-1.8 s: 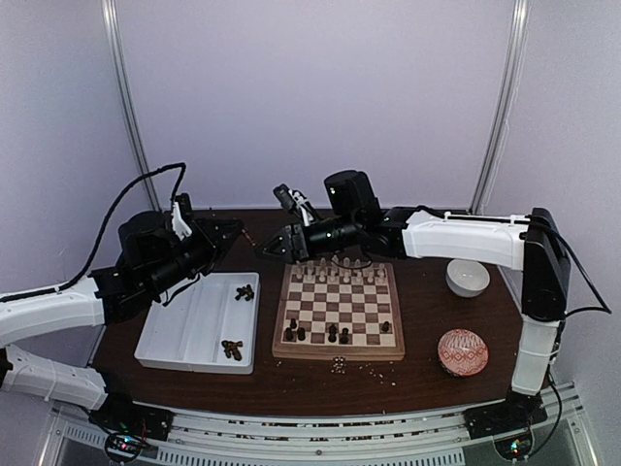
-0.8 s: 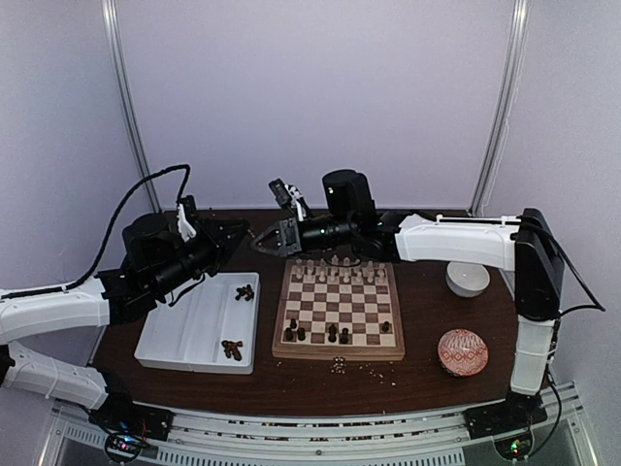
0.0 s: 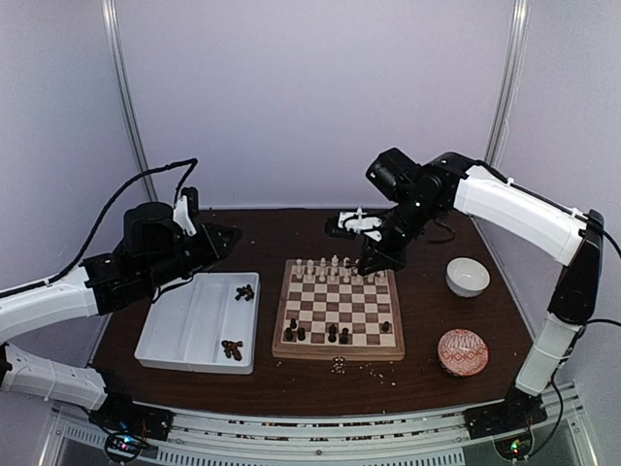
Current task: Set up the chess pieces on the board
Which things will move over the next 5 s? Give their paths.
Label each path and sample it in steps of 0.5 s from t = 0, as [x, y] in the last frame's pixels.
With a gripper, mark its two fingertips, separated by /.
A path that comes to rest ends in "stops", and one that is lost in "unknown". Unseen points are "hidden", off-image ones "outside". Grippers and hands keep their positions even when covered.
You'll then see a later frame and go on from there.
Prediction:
dark chess bishop: [357, 269] hidden hidden hidden hidden hidden hidden [384, 294] [385, 294] [363, 307] [362, 330]
robot's left gripper: [236, 235]/[239, 232] [236, 240]/[240, 238] [239, 251]/[242, 249] [242, 255]/[245, 253] [243, 258]/[246, 256] [248, 261]/[251, 260] [250, 260]/[254, 258] [250, 262]/[254, 261] stops
robot's right gripper: [361, 272]/[361, 269] [413, 299]/[412, 296] [402, 292]/[402, 289] [401, 294]/[401, 291] [396, 296]/[393, 286] [401, 279]/[401, 264] [378, 286]/[384, 274] [381, 291]/[386, 282] [385, 293]/[387, 290] [366, 303]/[367, 300] [364, 336]/[364, 332]

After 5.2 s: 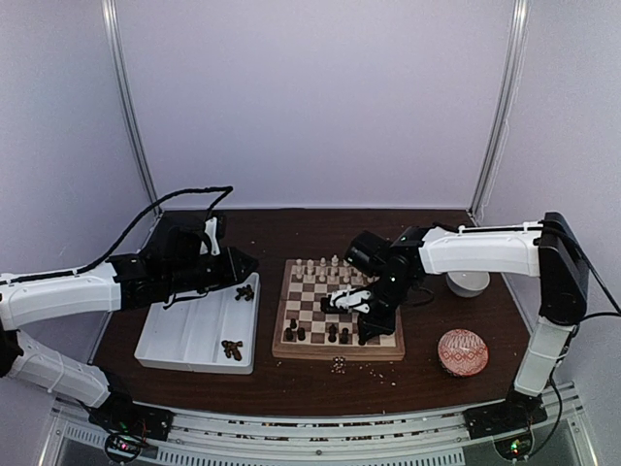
dark chess pawn: [246, 290] [246, 290] [272, 294] [319, 299] [323, 294] [322, 284] [312, 296] [309, 300] [307, 300] stops
robot's left gripper: [252, 265]/[256, 263] [251, 267]/[255, 266] [279, 268]/[283, 268] [319, 301]/[320, 299] [327, 292]/[327, 291] [317, 287]/[320, 288] [306, 296]/[309, 299] [308, 297]/[310, 300] [303, 297]/[309, 304] [305, 270]/[312, 278] [300, 290]/[308, 298]
robot's right gripper: [362, 338]/[362, 334] [359, 339]/[360, 331] [364, 309]/[365, 293] [363, 291]/[361, 272] [347, 291]/[342, 271] [368, 288]/[367, 272] [377, 292]/[377, 276] [378, 292]/[378, 277] [377, 293]/[377, 278] [378, 296]/[379, 281] [392, 292]/[394, 278]

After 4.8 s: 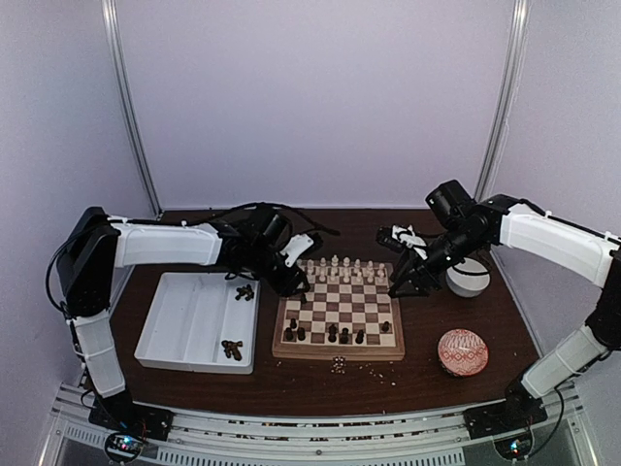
dark chess pawn: [303, 298] [304, 298] [304, 298] [315, 302] [321, 318] [316, 322] [311, 322] [308, 324] stops
robot's left gripper: [301, 282]/[309, 290] [300, 294]/[306, 301] [303, 293]/[306, 296] [311, 297]/[312, 299] [322, 315]/[323, 317] [318, 318]/[319, 320] [311, 316]/[313, 318] [308, 319]/[309, 320] [307, 320]/[308, 322] [307, 309]/[311, 315] [241, 266]/[251, 270]

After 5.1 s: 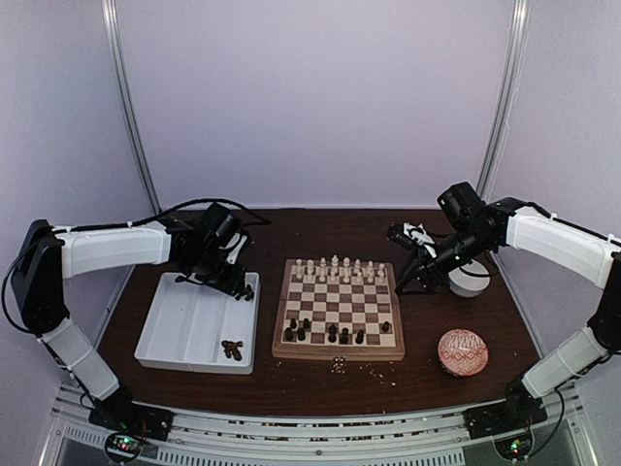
dark chess pawn: [249, 295] [249, 295] [249, 295] [246, 315] [245, 320] [245, 320] hidden hidden hidden hidden hidden
dark chess pawn: [240, 295] [240, 295] [239, 296] [233, 315] [231, 320] [231, 320] [232, 322] [233, 324] [234, 327] [234, 329] [232, 333]
robot's left gripper: [233, 284]/[243, 288] [230, 295]/[243, 297] [236, 284]/[250, 284] [241, 299]/[252, 301] [226, 291]/[239, 292] [230, 318]/[243, 313] [235, 316]/[246, 310] [240, 309]/[243, 309] [235, 316]/[242, 317] [238, 323]/[243, 325] [235, 330]/[239, 331]
robot's right gripper: [397, 291]/[398, 279] [396, 294]/[397, 281] [395, 297]/[396, 285] [395, 299]/[396, 288] [394, 301]/[395, 289] stops

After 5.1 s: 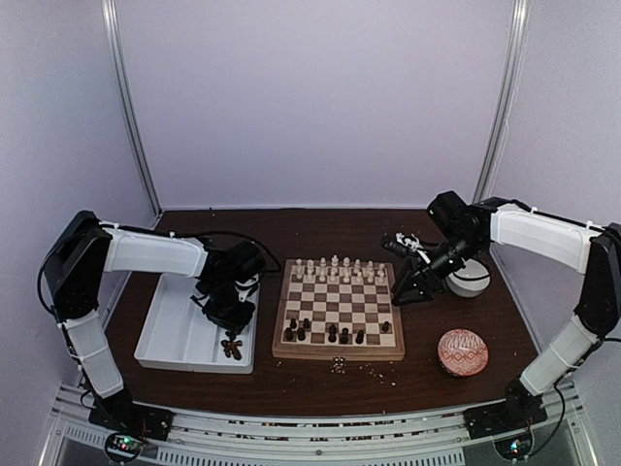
dark chess pawn: hidden [243, 288] [266, 291] [289, 295] [299, 299] [300, 302] [295, 302] [296, 303] [309, 305] [323, 313] [320, 323]
robot's left gripper: [235, 330]/[239, 331] [243, 279]/[246, 280] [262, 268]/[264, 269] [297, 276]/[298, 277] [299, 298]/[301, 299] [297, 298]/[302, 302] [295, 294]/[300, 299] [295, 298]/[297, 300] [314, 299]/[315, 301] [325, 315]/[327, 317] [323, 319]/[325, 322]
robot's right gripper: [394, 303]/[393, 292] [382, 278]/[381, 269] [351, 281]/[351, 271] [373, 274]/[374, 261] [374, 277]/[376, 264] [375, 281]/[376, 268] [375, 286]/[376, 273] [376, 289]/[377, 277] [384, 287]/[385, 275] [396, 275]/[398, 265] [397, 274]/[398, 264]

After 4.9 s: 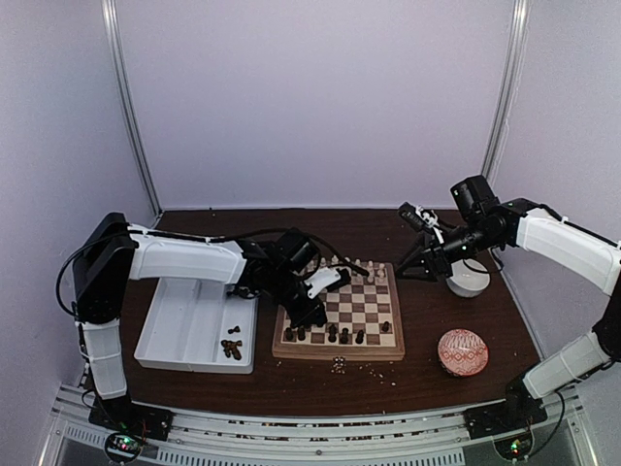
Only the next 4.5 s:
dark chess pawn: [234, 330] [234, 330] [234, 330] [234, 330] [234, 330] [234, 330] [234, 330] [244, 317] [283, 290] [308, 288]
robot's left gripper: [323, 320]/[325, 322] [322, 323]/[324, 325] [322, 322]/[325, 327] [291, 278]/[298, 284] [228, 298]/[237, 301] [229, 322]/[236, 328] [234, 332]/[238, 335] [239, 323]/[240, 325] [285, 290]/[286, 291] [306, 294]/[307, 295]
robot's right gripper: [397, 274]/[399, 264] [397, 274]/[398, 264] [397, 274]/[398, 264] [397, 275]/[399, 264] [397, 277]/[398, 267] [397, 281]/[398, 271] [397, 281]/[398, 271] [397, 282]/[397, 270] [364, 278]/[358, 256] [331, 290]/[323, 266]

